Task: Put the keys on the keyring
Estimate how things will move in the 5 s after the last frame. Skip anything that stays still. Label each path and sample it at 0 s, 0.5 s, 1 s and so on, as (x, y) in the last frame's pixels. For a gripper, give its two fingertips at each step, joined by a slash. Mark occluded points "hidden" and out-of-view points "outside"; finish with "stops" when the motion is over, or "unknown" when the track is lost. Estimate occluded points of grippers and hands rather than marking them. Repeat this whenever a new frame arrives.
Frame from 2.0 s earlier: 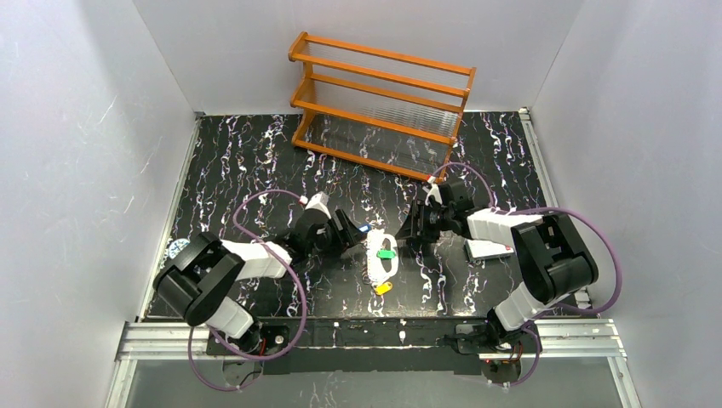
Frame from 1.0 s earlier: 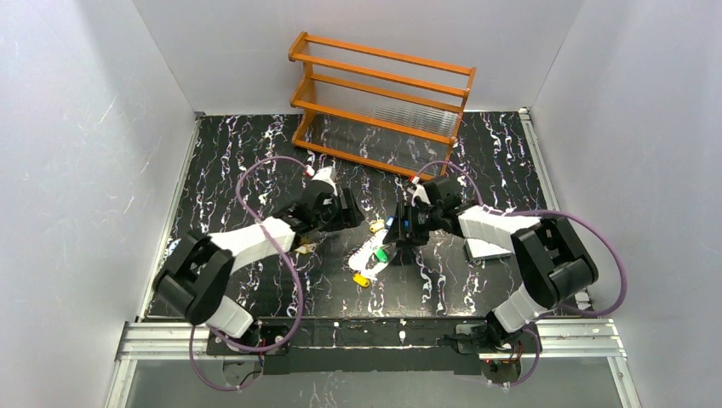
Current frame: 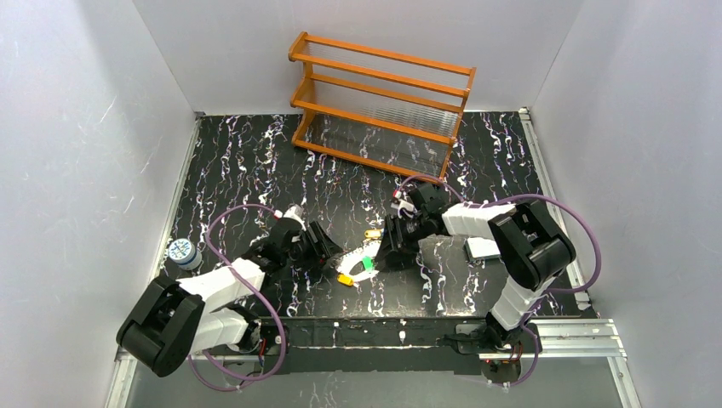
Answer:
large metal keyring with tagged keys: (363, 260) (364, 260) (363, 262) (363, 263) (363, 263) (363, 263) (363, 257) (356, 235) (363, 233) (362, 248) (360, 258)
robot's left gripper: (326, 259)/(341, 250) (332, 264)/(342, 256) (336, 249)/(348, 242) (316, 251)/(337, 244) (314, 241)/(334, 235) (313, 239)/(333, 234) (310, 239)/(331, 235) (318, 211)/(338, 218) (326, 197)/(343, 215) (337, 208)/(349, 224) (339, 234)/(348, 248)
robot's right gripper: (375, 259)/(386, 262) (380, 254)/(388, 256) (380, 270)/(384, 271) (376, 244)/(387, 241) (359, 238)/(367, 236) (355, 246)/(357, 245) (357, 243)/(357, 243) (360, 216)/(360, 216) (367, 217)/(367, 217) (365, 232)/(365, 232) (361, 252)/(361, 252)

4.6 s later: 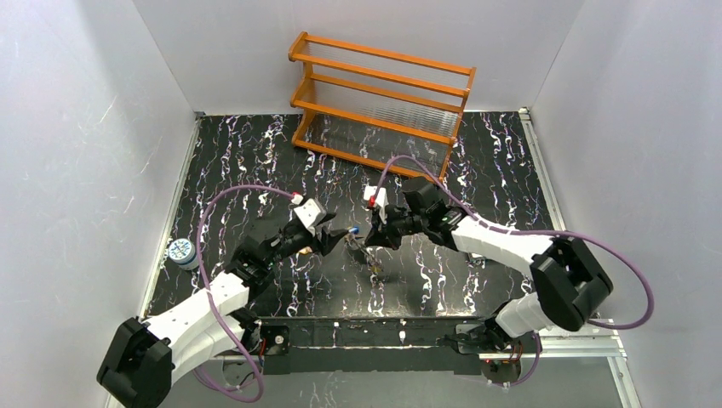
large metal keyring with tagged keys: (361, 252) (360, 260) (360, 264) (363, 267) (365, 269) (364, 266) (352, 267) stops
robot's left gripper: (337, 215)/(348, 229) (341, 240)/(349, 254) (351, 252)/(355, 264) (358, 259)/(360, 266) (361, 259)/(362, 263) (361, 257)/(362, 259) (354, 254)/(355, 256) stops
robot's right gripper: (364, 243)/(364, 243) (360, 255)/(360, 255) (362, 258)/(362, 258) (362, 257)/(362, 257) (362, 260)/(362, 260) (363, 259)/(363, 259) (368, 261)/(368, 258) (365, 255)/(366, 245) (361, 258)/(361, 249) (358, 259)/(358, 254) (356, 256)/(356, 256)

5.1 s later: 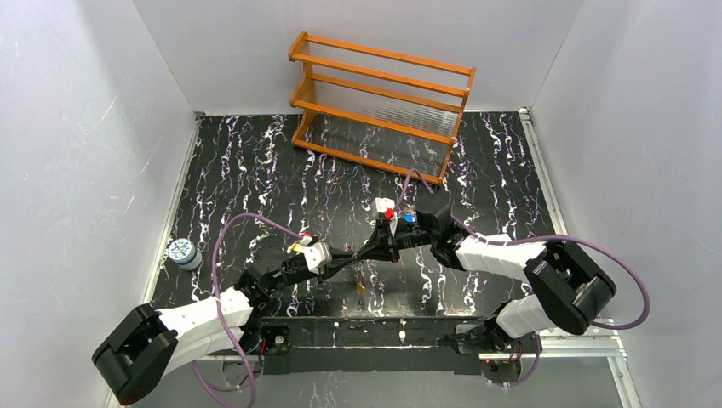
large metal keyring with tagged keys: (358, 267) (364, 247) (372, 225) (389, 202) (389, 203) (389, 208) (390, 212) (390, 216) (388, 218) stops
robot's left gripper: (354, 254)/(356, 258) (338, 227)/(357, 257) (310, 215)/(342, 221) (302, 233)/(334, 235) (294, 238)/(318, 231) (306, 235)/(316, 232) (305, 238)/(315, 235) (303, 244)/(311, 241) (311, 245)/(315, 244) stops
robot's right gripper: (356, 256)/(356, 256) (363, 247)/(363, 247) (371, 213)/(371, 213) (397, 190)/(397, 190) (398, 191)/(398, 191) (397, 195)/(397, 195) (395, 198)/(395, 198) (393, 201)/(393, 201) stops

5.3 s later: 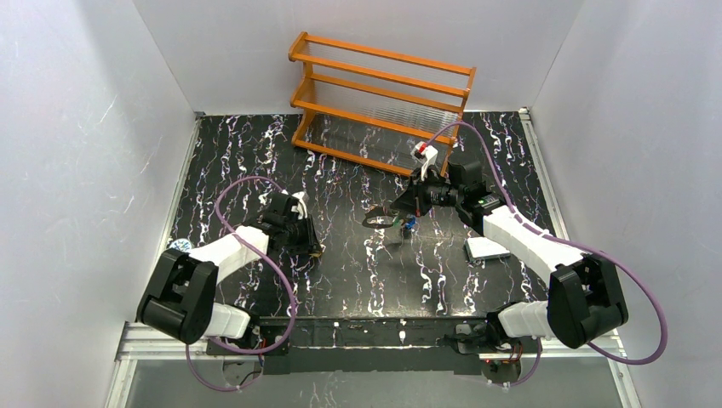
large metal keyring with tagged keys: (384, 218) (385, 219) (384, 220) (369, 230) (360, 241) (355, 246) (357, 258) (356, 271) stops
key with yellow tag: (316, 254) (317, 251) (323, 227) (330, 214) (337, 222) (343, 235) (344, 247) (345, 258) (346, 264) (346, 267) (347, 271)
robot's left gripper: (317, 250)/(321, 250) (319, 249)/(320, 249) (320, 222)/(321, 222) (327, 207)/(328, 208) (334, 213)/(335, 215) (346, 231)/(347, 233) (341, 243)/(342, 244) (344, 255)/(345, 256) (345, 263)/(345, 264) (348, 263)/(349, 264) (351, 262)/(352, 263)
robot's right gripper: (391, 204)/(391, 204) (390, 204)/(390, 204) (388, 202)/(388, 202) (374, 212)/(374, 212) (359, 235)/(359, 235) (358, 231)/(358, 231) (363, 259)/(363, 259) (356, 260)/(356, 260) stops

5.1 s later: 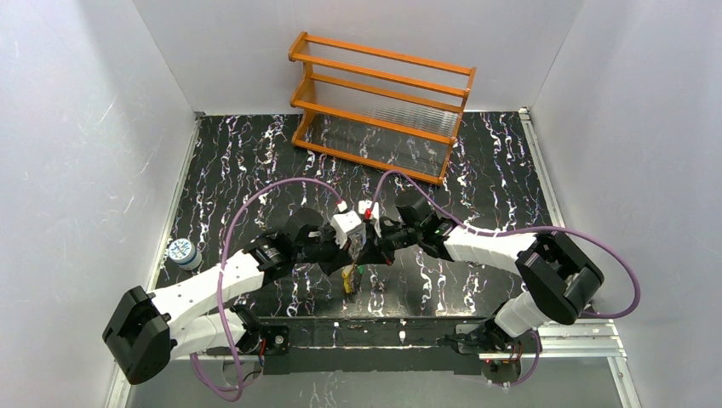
large metal keyring with tagged keys: (353, 274) (358, 272) (358, 270) (358, 268) (359, 269) (361, 268) (363, 270) (364, 271) (362, 270) (367, 269) (368, 265)
key with yellow tag: (347, 272) (352, 269) (349, 254) (349, 255) (350, 265) (354, 267) (356, 270) (356, 270) (351, 266) stops
robot's right gripper: (356, 262)/(356, 262) (357, 262)/(357, 262) (357, 261)/(357, 261) (357, 260)/(357, 260) (357, 259)/(357, 259) (357, 259)/(357, 259) (359, 259)/(359, 259) (360, 259)/(360, 259) (360, 259)/(360, 259) (364, 257)/(364, 257) (369, 256)/(369, 256)

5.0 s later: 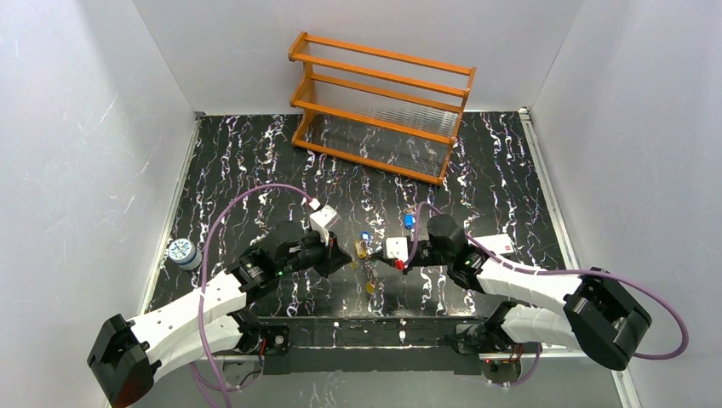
large metal keyring with tagged keys: (368, 265) (365, 269) (361, 272) (363, 277) (366, 280) (363, 279) (358, 276) stops
robot's left gripper: (351, 257)/(352, 258) (351, 258)/(352, 259) (349, 257)/(350, 258) (348, 256)/(350, 257) (350, 256)/(351, 257) (351, 256)/(352, 257) (351, 256)/(352, 257) (344, 254)/(345, 255) (339, 251)/(340, 252) stops
robot's right gripper: (369, 256)/(369, 256) (369, 255)/(369, 255) (366, 266)/(366, 266) (374, 277)/(374, 277) (378, 282)/(378, 282) (376, 279)/(376, 279) (370, 276)/(370, 276) (362, 273)/(362, 273) (367, 270)/(372, 253) (376, 251)/(390, 237) (377, 263)/(386, 257)

